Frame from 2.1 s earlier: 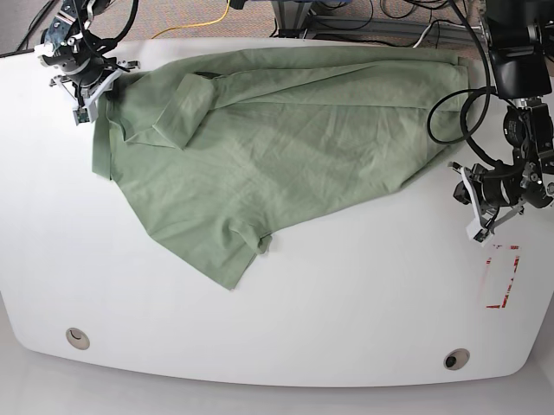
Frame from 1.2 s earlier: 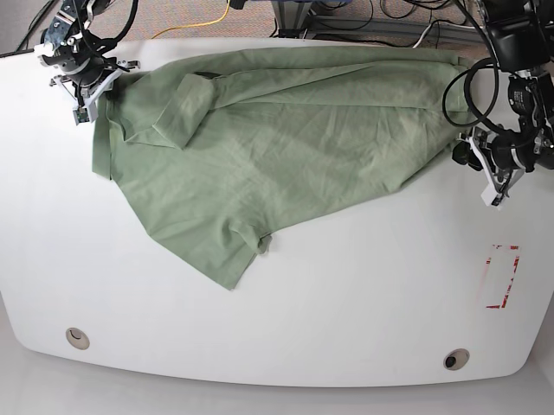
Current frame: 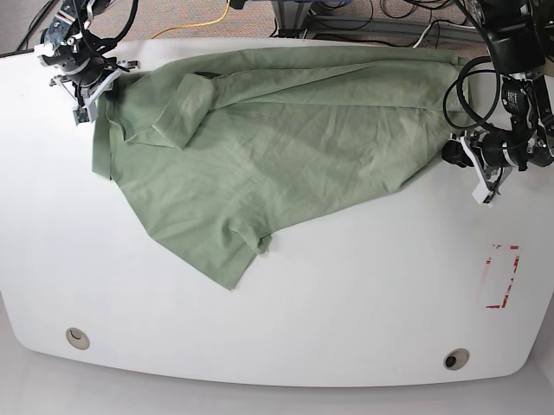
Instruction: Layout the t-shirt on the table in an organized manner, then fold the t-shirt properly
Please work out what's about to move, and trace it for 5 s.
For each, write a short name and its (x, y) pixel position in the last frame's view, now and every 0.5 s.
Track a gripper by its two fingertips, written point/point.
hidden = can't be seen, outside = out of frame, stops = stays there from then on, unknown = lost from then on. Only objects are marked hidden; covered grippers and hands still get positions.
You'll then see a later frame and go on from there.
green t-shirt: (261, 141) (261, 141) (262, 141) (263, 141) (263, 141) (263, 141) (264, 141) (265, 142) (265, 142) (266, 143) (270, 149)
robot's left gripper: (450, 164)/(443, 162) (444, 158)/(443, 158) (447, 173)/(447, 173) (454, 213)/(454, 213) (465, 204)/(462, 202) (472, 180)/(459, 176) (472, 164)/(459, 160) (469, 160)/(456, 156) (453, 158)/(452, 158) (457, 174)/(456, 173) (457, 213)/(457, 213)

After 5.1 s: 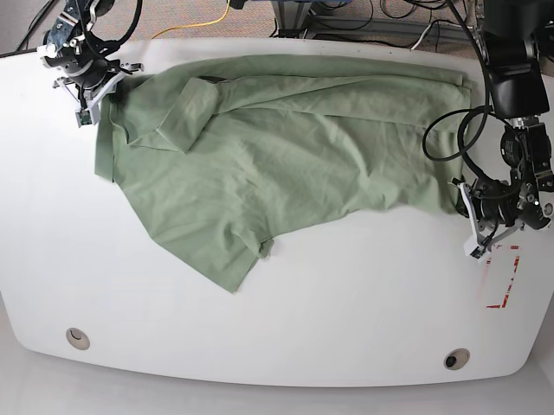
green t-shirt: (271, 150) (272, 157) (274, 165) (276, 166) (275, 167) stops
robot's left gripper: (457, 217)/(457, 217) (461, 235)/(460, 235) (480, 242)/(479, 242) (481, 242)/(481, 242) (480, 234)/(480, 234) (473, 227)/(473, 227) (472, 222)/(472, 222) (471, 222)/(471, 222) (471, 223)/(470, 222) stops
robot's right gripper: (117, 99)/(114, 99) (117, 99)/(113, 99) (117, 99)/(113, 99) (117, 100)/(112, 101) (115, 113)/(73, 118) (149, 133)/(102, 145) (245, 151)/(203, 178) (321, 144)/(304, 160) (349, 149)/(345, 153) (359, 129)/(356, 133) (349, 126)/(346, 130)

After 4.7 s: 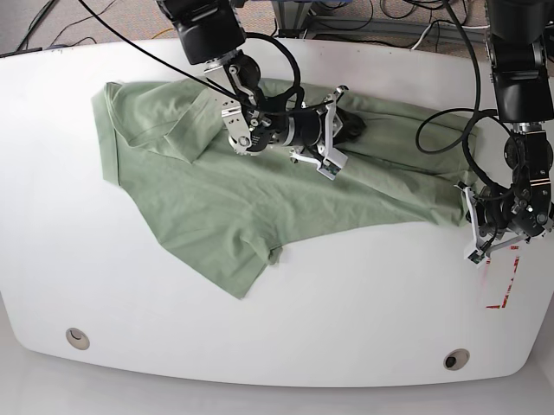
robot's left gripper: (467, 223)/(467, 223) (467, 224)/(466, 223) (471, 241)/(471, 240) (472, 245)/(471, 244) (478, 243)/(477, 242) (492, 267)/(492, 267) (491, 265)/(490, 265) (483, 250)/(482, 250) (484, 248)/(484, 248) (478, 250)/(478, 250) (476, 242)/(476, 242)
robot's right gripper: (357, 132)/(354, 136) (344, 118)/(341, 121) (340, 102)/(338, 106) (342, 98)/(339, 101) (342, 98)/(339, 101) (342, 98)/(339, 101) (342, 98)/(340, 101) (342, 99)/(339, 102) (342, 99)/(339, 102) (342, 99)/(339, 103) (331, 123)/(329, 126)

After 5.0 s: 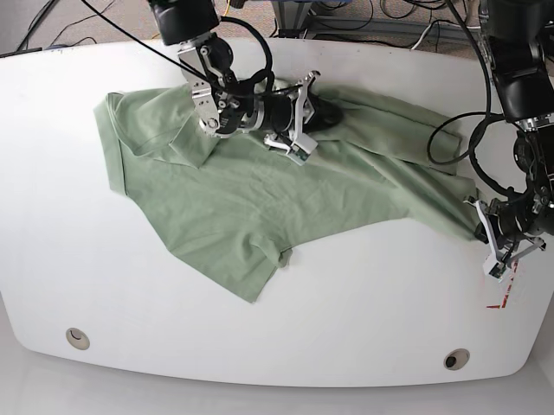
green t-shirt: (279, 174) (267, 183) (265, 183) stops
robot's left gripper: (476, 242)/(476, 242) (467, 228)/(466, 228) (456, 219)/(455, 219) (456, 221)/(455, 220) (455, 218)/(455, 218) (444, 217)/(443, 217) (435, 214)/(434, 214) (425, 212)/(424, 211) stops
robot's right gripper: (331, 123)/(329, 126) (335, 157)/(332, 160) (335, 154)/(332, 158) (348, 135)/(318, 171) (369, 174)/(334, 220) (403, 196)/(372, 242) (423, 195)/(394, 239) (423, 195)/(394, 239) (421, 187)/(392, 230) stops

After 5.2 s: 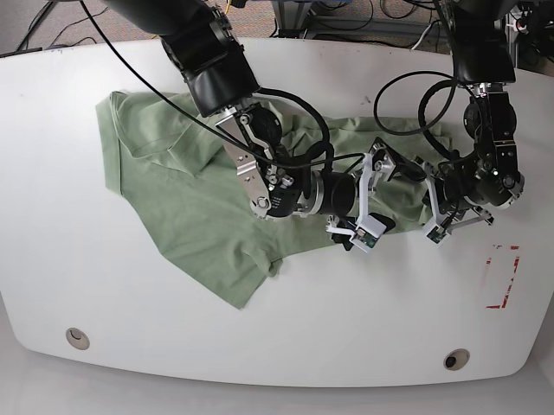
robot's left gripper: (424, 208)/(423, 207) (424, 208)/(423, 207) (435, 219)/(412, 201) (440, 222)/(407, 196) (466, 242)/(430, 218) (466, 243)/(430, 219) (468, 237)/(434, 215) (490, 209)/(454, 195) (489, 183)/(454, 170) stops
robot's right gripper: (421, 183)/(392, 226) (421, 183)/(392, 226) (421, 184)/(392, 226) (420, 184)/(391, 226) (355, 194)/(322, 232) (287, 178)/(251, 218) (190, 160)/(148, 190) (120, 142)/(75, 156) (118, 124)/(76, 133) (121, 116)/(81, 120) (122, 115)/(92, 118)

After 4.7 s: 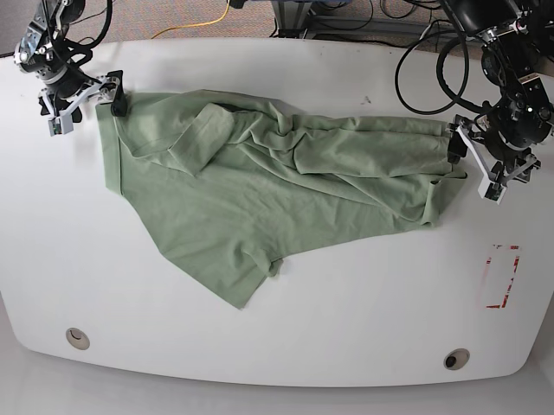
green t-shirt: (261, 183) (261, 182) (261, 182) (261, 182) (261, 182) (261, 182) (260, 177) (263, 155) (265, 138) stops
robot's left gripper: (488, 182)/(452, 168) (487, 181)/(452, 167) (488, 166)/(452, 154) (473, 156)/(439, 146) (457, 164)/(424, 154) (448, 161)/(433, 156) (439, 148)/(437, 147) (446, 119)/(444, 118) (457, 106)/(455, 106) (457, 106)/(455, 106) (463, 110)/(459, 108)
robot's right gripper: (121, 118)/(81, 122) (119, 118)/(102, 119) (117, 118)/(111, 119) (117, 118)/(111, 119) (117, 118)/(111, 119) (115, 121)/(109, 122) (115, 117)/(110, 117) (112, 89)/(108, 90) (112, 78)/(107, 79) (108, 82)/(85, 86) (110, 86)/(77, 92)

